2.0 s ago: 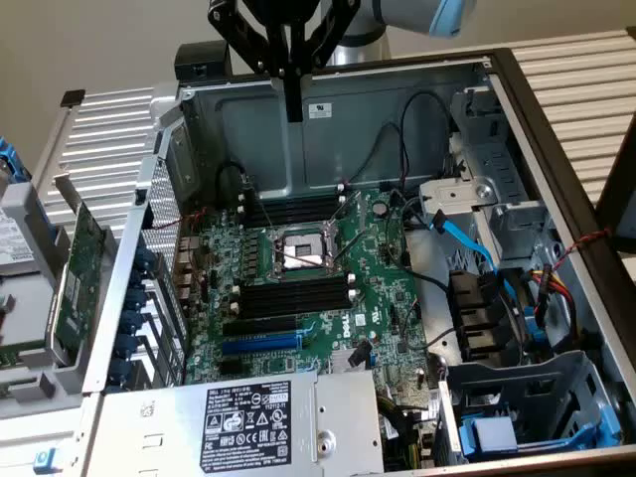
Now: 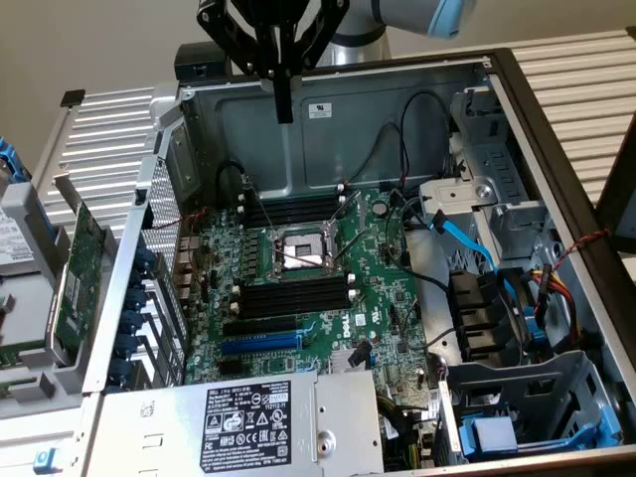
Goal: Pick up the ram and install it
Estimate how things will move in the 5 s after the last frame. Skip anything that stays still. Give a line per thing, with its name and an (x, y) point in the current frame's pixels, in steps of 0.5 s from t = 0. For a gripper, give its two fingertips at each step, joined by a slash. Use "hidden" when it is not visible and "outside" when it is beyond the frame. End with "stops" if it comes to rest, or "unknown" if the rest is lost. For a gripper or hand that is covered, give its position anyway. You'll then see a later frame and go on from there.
black robot gripper: (282, 123)/(289, 122) (262, 126)/(269, 126) (246, 129)/(254, 129) (237, 133)/(245, 133) (224, 138)/(232, 137) (205, 139)/(213, 139) (186, 142)/(194, 142) (166, 144)/(174, 144) (147, 147)/(155, 147) (127, 150)/(135, 149) (103, 154)/(111, 154)

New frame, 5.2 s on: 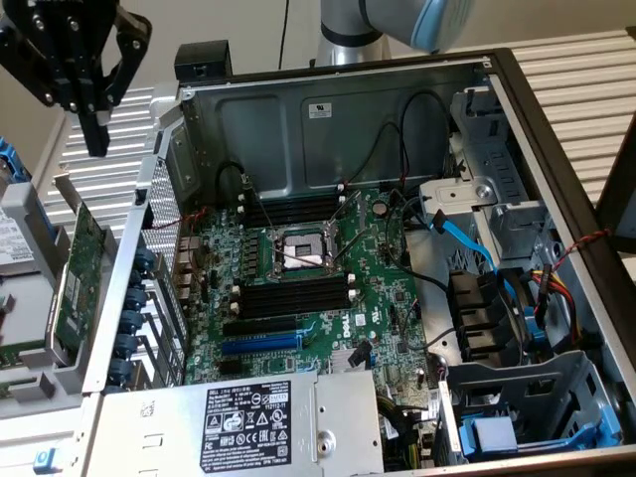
black robot gripper: (93, 156)/(101, 156) (79, 160)/(87, 160) (65, 162)/(73, 162) (50, 165)/(58, 165) (34, 167)/(42, 167) (19, 169)/(27, 169) (4, 171)/(12, 171) outside outside outside outside

